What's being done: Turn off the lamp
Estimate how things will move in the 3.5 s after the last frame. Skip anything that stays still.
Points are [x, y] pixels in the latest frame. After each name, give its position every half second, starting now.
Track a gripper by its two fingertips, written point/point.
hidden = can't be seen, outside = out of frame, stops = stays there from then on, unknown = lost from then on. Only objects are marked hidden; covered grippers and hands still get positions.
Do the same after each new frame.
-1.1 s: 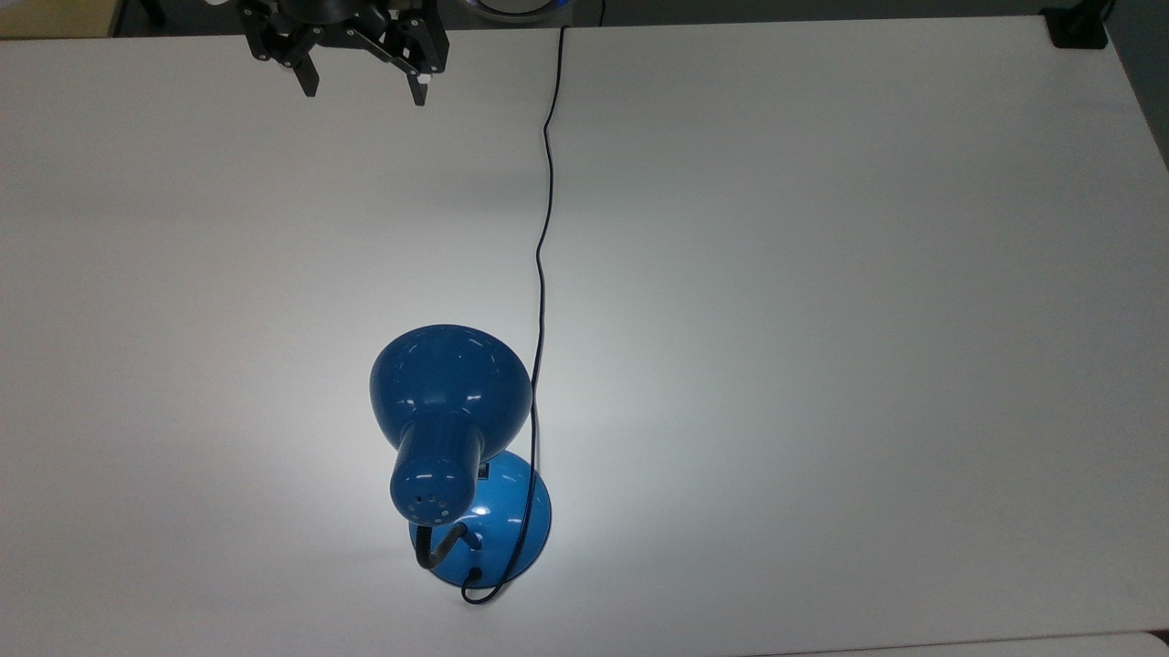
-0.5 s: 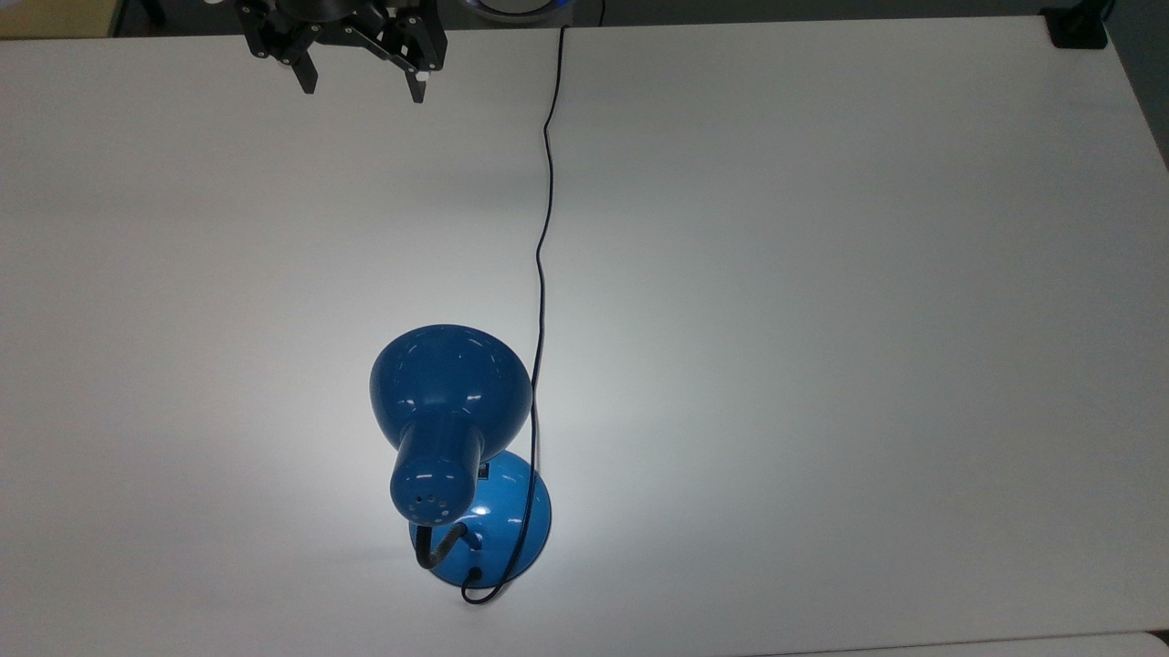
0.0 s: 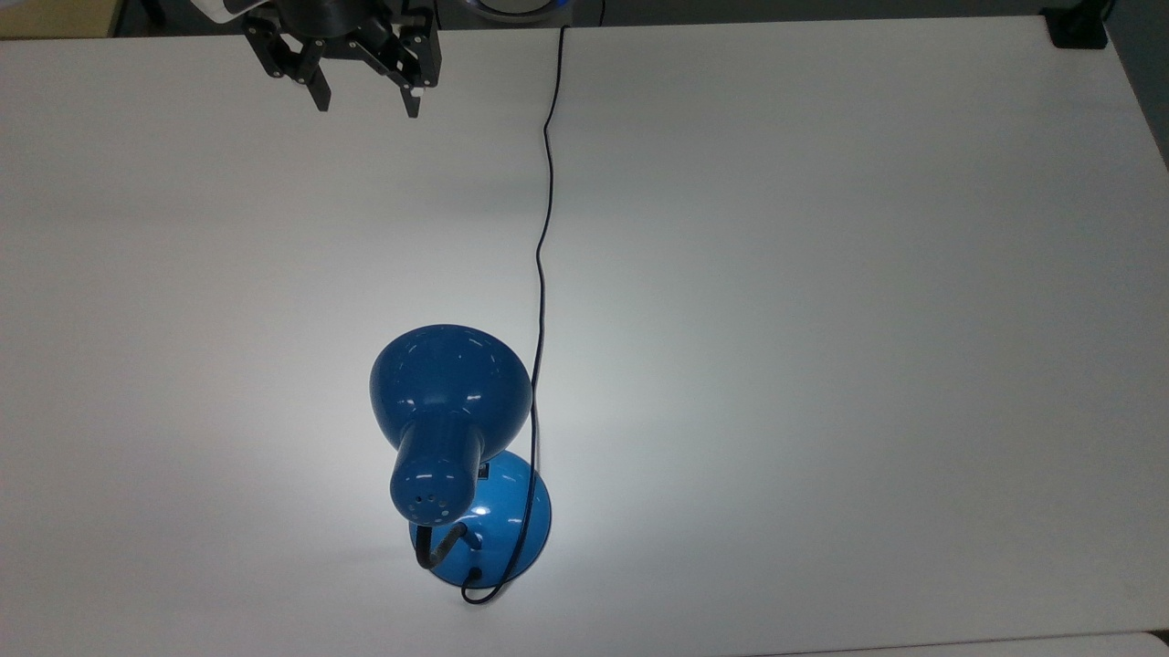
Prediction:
gripper: [331, 110]/[411, 113] [390, 212]/[393, 212] [426, 344]/[427, 344] [466, 430]/[467, 430] [487, 462]/[488, 462] [493, 473]/[493, 473] [490, 473]/[491, 473] [497, 465]/[498, 465]

